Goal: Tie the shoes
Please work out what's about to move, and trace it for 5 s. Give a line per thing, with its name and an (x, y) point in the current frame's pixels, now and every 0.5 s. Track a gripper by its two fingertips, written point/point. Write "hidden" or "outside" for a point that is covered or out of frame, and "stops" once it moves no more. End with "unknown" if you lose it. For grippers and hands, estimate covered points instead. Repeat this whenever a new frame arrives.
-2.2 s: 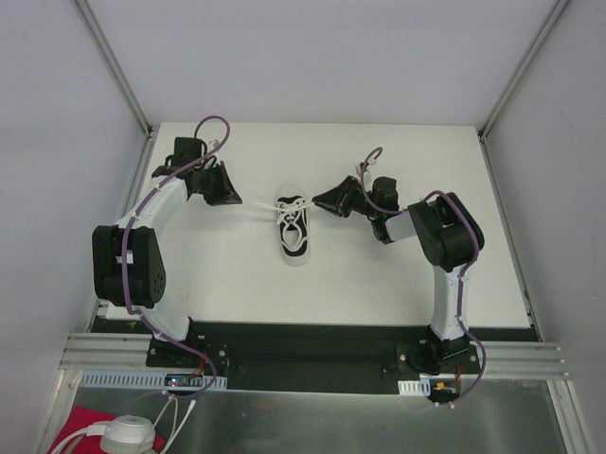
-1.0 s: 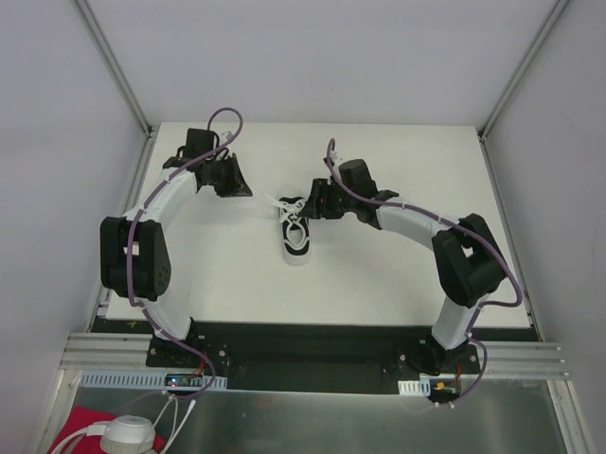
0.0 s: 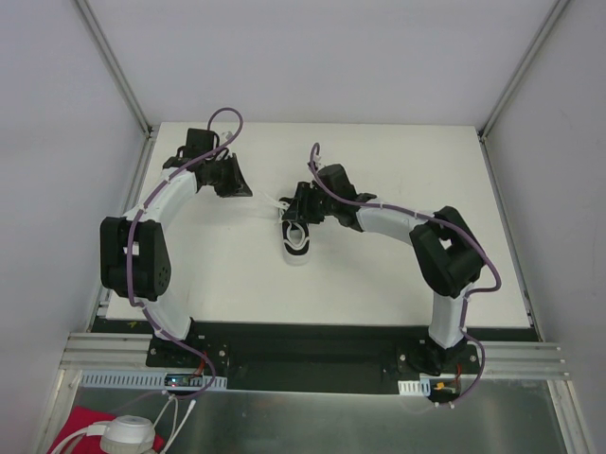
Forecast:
robot's right gripper: (284, 217)/(291, 219) (287, 216)/(294, 217) (288, 211)/(296, 213) (286, 214)/(294, 215) (287, 213)/(293, 214) (283, 211)/(294, 214) (289, 210)/(289, 210) (291, 208)/(291, 208) (282, 208)/(282, 208) (272, 211)/(272, 211) (269, 214)/(269, 214)

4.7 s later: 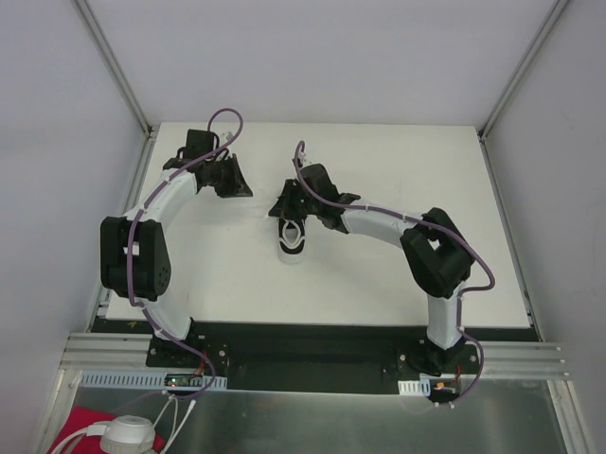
robot's right gripper: (270, 213)/(270, 213) (267, 214)/(267, 214) (263, 216)/(263, 216) (266, 217)/(274, 218) (297, 206)/(320, 208) (301, 206)/(308, 210) (296, 202)/(302, 206) (296, 202)/(300, 206) stops

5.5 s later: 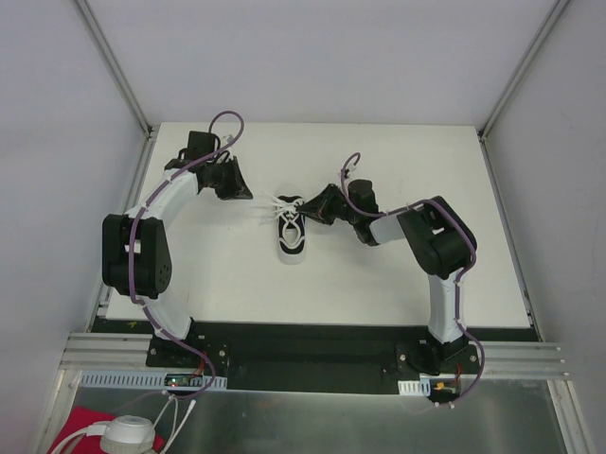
robot's left gripper: (252, 196)/(253, 196) (252, 196)/(252, 196) (247, 202)/(247, 202) (244, 208)/(244, 207) (237, 206)/(238, 206) (236, 207)/(237, 207) (232, 208)/(233, 208) (232, 208)/(233, 208) (226, 211)/(227, 210) (237, 208)/(238, 208) (260, 201)/(268, 200)
robot's right gripper: (297, 208)/(298, 209) (302, 210)/(302, 210) (302, 207)/(302, 207) (307, 207)/(307, 207) (312, 203)/(312, 203) (316, 197)/(316, 197) (320, 195)/(320, 195) (321, 198)/(321, 198) (327, 195)/(327, 195) (326, 194)/(328, 203) (333, 192)/(344, 202)

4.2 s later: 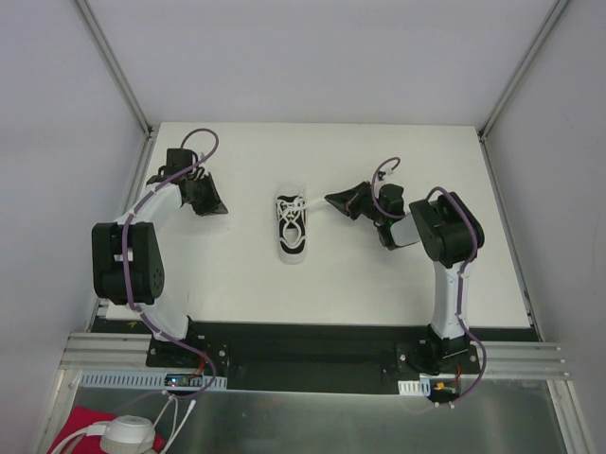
robot's left gripper: (227, 210)/(227, 210) (249, 201)/(249, 201) (271, 198)/(287, 199) (281, 204)/(292, 207) (283, 208)/(291, 211) (287, 211)/(290, 212) (285, 210)/(289, 211) (284, 208)/(285, 208) (281, 207)/(282, 207) (272, 204)/(280, 206) (273, 204)/(283, 207)
robot's right gripper: (327, 196)/(327, 196) (328, 197)/(334, 208) (334, 198)/(347, 207) (334, 200)/(347, 210) (334, 202)/(347, 211) (334, 202)/(347, 212) (333, 202)/(346, 213) (332, 203)/(344, 213) stops

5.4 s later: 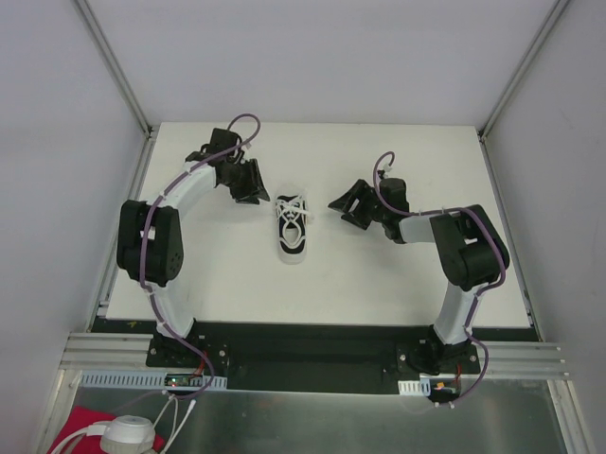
robot's left gripper: (262, 202)/(270, 199) (283, 199)/(289, 193) (281, 207)/(288, 201) (276, 210)/(283, 202) (273, 210)/(280, 202) (275, 210)/(282, 203) (278, 207)/(278, 206) (273, 207)/(274, 206) (266, 210)/(267, 209) (263, 212)/(263, 212) (258, 213)/(258, 213)

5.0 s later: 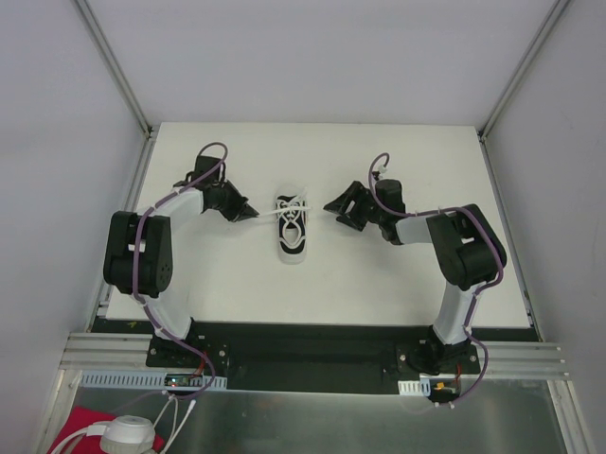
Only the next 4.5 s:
robot's left gripper: (258, 214)/(258, 213) (254, 216)/(257, 213) (261, 174)/(273, 167) (290, 179)/(305, 177) (289, 192)/(303, 192) (297, 197)/(299, 197) (290, 198)/(302, 198) (293, 202)/(296, 203) stops
robot's right gripper: (325, 207)/(337, 217) (321, 200)/(332, 209) (318, 199)/(329, 208) (324, 174)/(335, 185) (334, 180)/(345, 192) (333, 183)/(344, 194) (318, 194)/(329, 203) (318, 193)/(329, 202) (315, 195)/(326, 204) (306, 204)/(315, 210)

